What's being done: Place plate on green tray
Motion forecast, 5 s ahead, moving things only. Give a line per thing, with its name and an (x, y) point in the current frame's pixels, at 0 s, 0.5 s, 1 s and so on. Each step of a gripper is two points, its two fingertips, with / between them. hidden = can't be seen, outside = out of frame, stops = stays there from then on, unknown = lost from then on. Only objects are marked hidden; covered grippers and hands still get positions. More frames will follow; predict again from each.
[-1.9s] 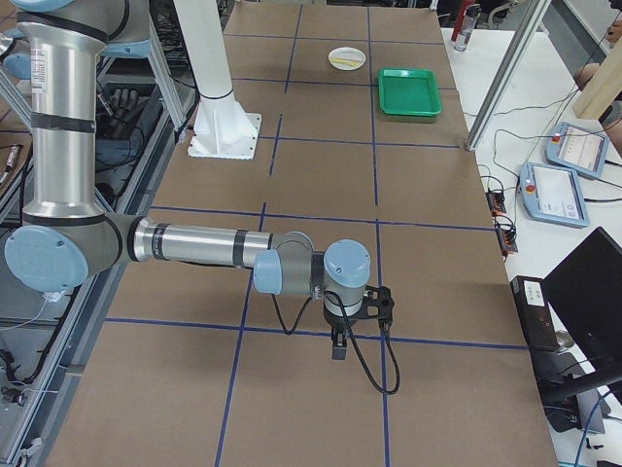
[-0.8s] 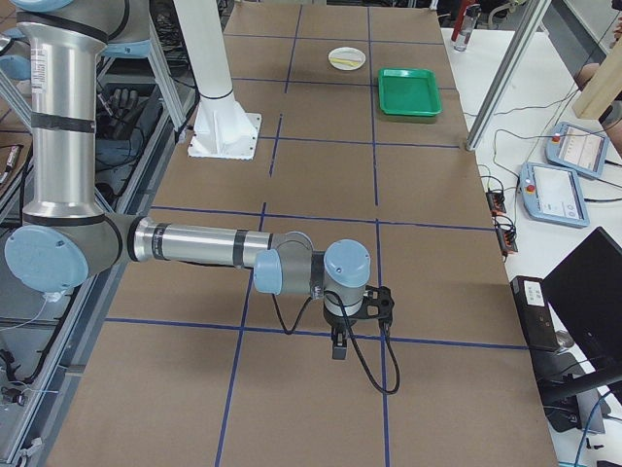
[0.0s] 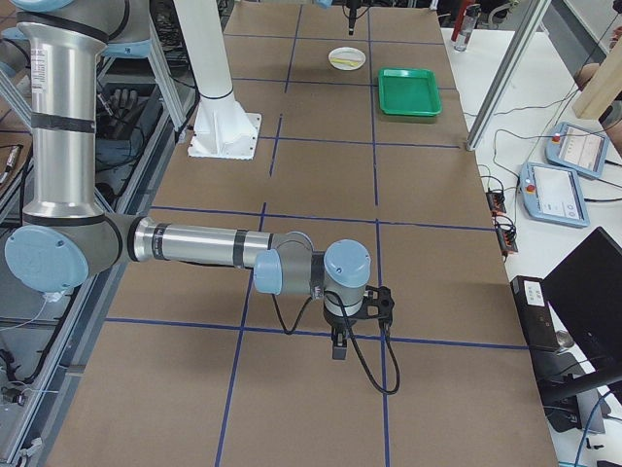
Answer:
white plate with yellow cutlery: (347, 58) (347, 58) (347, 58) (347, 58) (346, 58) (345, 58) (346, 52) (363, 55) (380, 61) (390, 71) (401, 80)
robot's left gripper: (349, 33)/(348, 40) (348, 41)/(346, 49) (346, 46)/(345, 54) (345, 51)/(344, 57) (344, 54)/(344, 55) (344, 48)/(344, 48) (343, 43)/(343, 44) (354, 46)/(354, 46) (373, 56)/(374, 57) (386, 70)/(386, 70) (391, 78)/(391, 78)

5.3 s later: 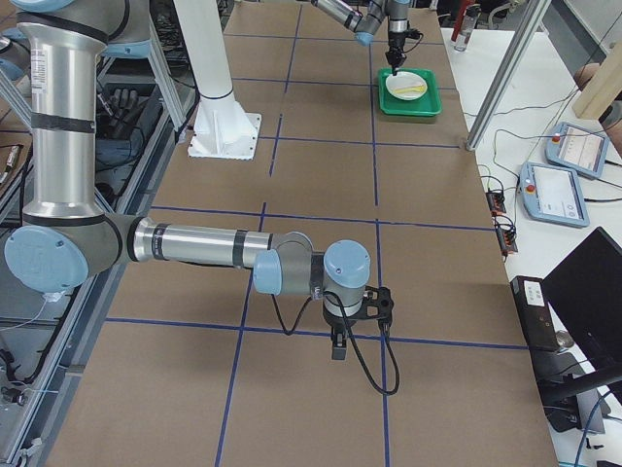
robot's left gripper: (391, 81)/(391, 81) (390, 82)/(390, 82) (386, 80)/(393, 82) (387, 70)/(397, 72) (381, 50)/(389, 51) (373, 27)/(377, 29) (376, 1)/(375, 8) outside outside/(342, 6) (340, 1)/(339, 7) outside/(340, 2)

